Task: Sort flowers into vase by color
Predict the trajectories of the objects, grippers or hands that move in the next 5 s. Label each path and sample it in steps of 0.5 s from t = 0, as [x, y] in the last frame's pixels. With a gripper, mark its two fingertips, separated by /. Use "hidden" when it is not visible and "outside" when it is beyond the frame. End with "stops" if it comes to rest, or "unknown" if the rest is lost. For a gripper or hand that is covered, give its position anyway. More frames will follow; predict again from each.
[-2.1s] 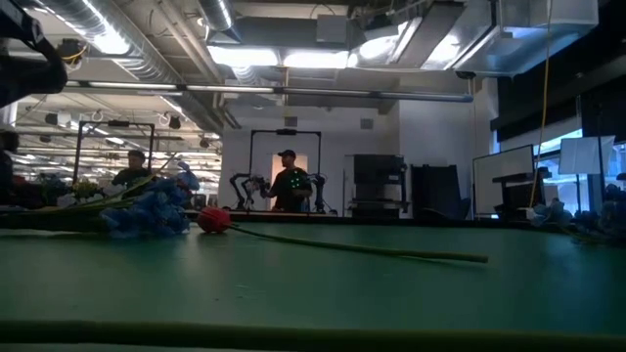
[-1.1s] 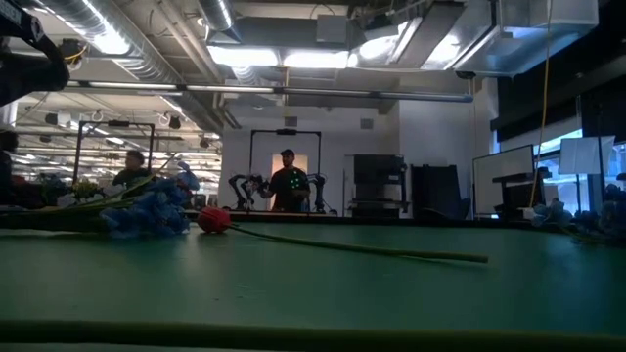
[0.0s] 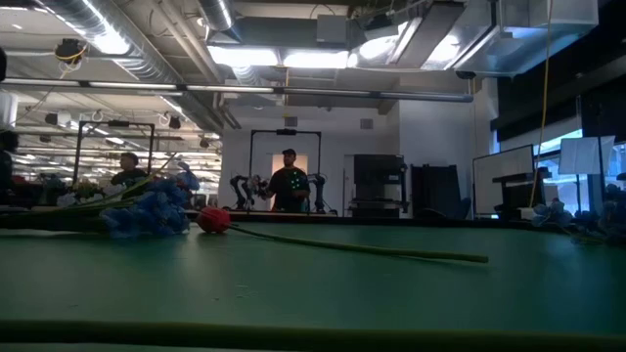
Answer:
white flower: [83, 198] [83, 198] [83, 198] [83, 198] [83, 198] [83, 198] [83, 198] [83, 198] [83, 198] [83, 198] [99, 199]
robot's left gripper: outside outside outside outside outside outside outside [127, 21]/[130, 6] [144, 106]/[156, 101] [150, 163]/[171, 155] [131, 196]/[150, 189]
robot's right gripper: outside outside outside outside outside outside outside outside outside outside [329, 19]/[341, 35]

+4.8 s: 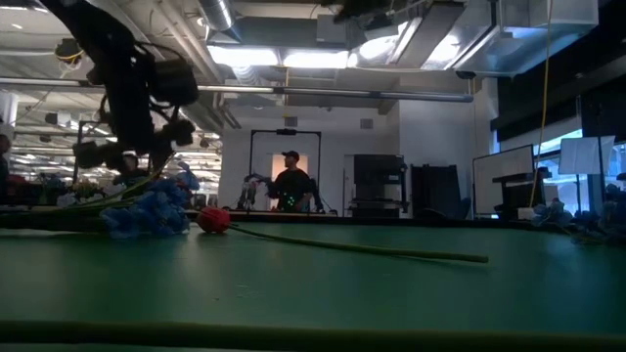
white flower: [83, 198] [132, 201] [181, 203] hidden hidden hidden hidden hidden hidden hidden hidden
robot's left gripper: [135, 185]/[156, 179] [132, 225]/[149, 220] [203, 206]/[203, 206] [293, 54]/[293, 54] outside outside outside outside outside outside outside
robot's right gripper: outside/[332, 17] [346, 33]/[355, 52] [357, 11]/[361, 35] outside outside outside outside outside outside outside outside

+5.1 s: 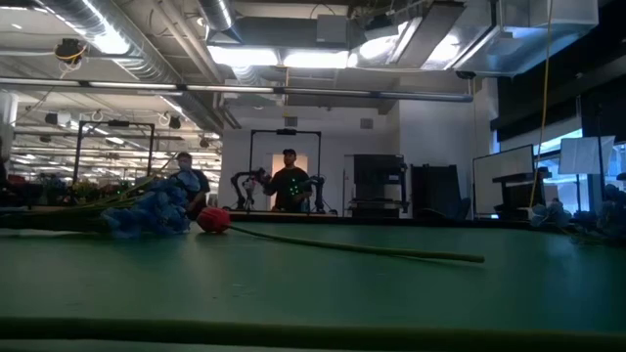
robot's right gripper: outside outside outside outside outside outside outside outside outside outside/[305, 21] [291, 10]/[318, 37]

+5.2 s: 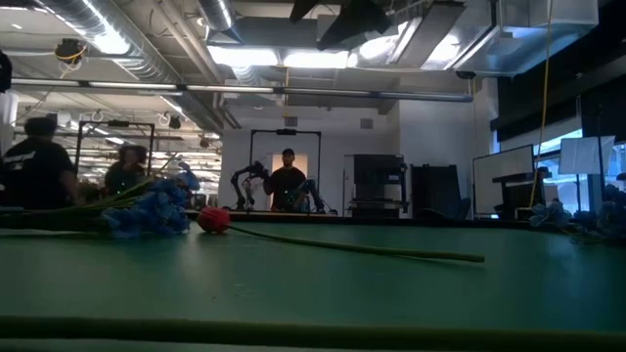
red flower with long stem: [315, 240] [315, 240] [315, 240] [312, 238] [297, 231] [281, 224] [269, 219] hidden hidden hidden hidden
robot's right gripper: [290, 12]/[317, 40] [275, 38]/[304, 63] [263, 52]/[293, 77] [260, 53]/[292, 79] [223, 120]/[260, 135] [231, 227]/[248, 227] [253, 169]/[253, 169] outside outside outside outside

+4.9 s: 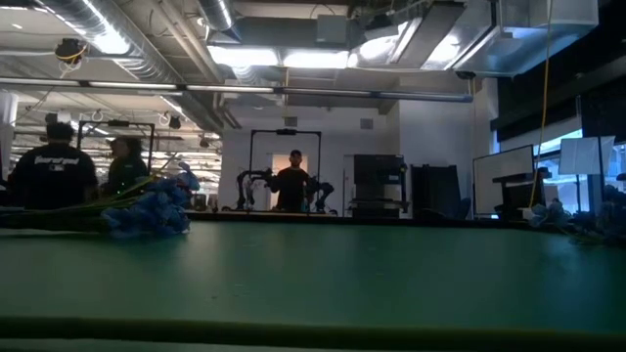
blue flower: [590, 218] [590, 218] [590, 218] [590, 218] [590, 218] [590, 218] [601, 225] [573, 207] hidden hidden hidden

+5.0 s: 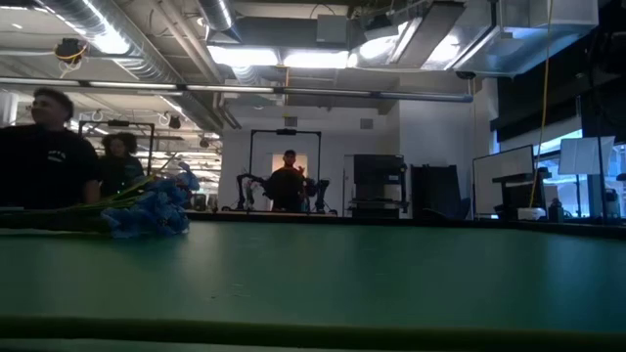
blue flower: [122, 209] [122, 209] [122, 209] [122, 209] [152, 184] [226, 123] hidden hidden hidden hidden hidden
robot's left gripper: outside outside [180, 86]/[189, 61] [73, 151]/[74, 151] [81, 219]/[82, 221] [175, 194]/[176, 194] outside outside outside outside outside

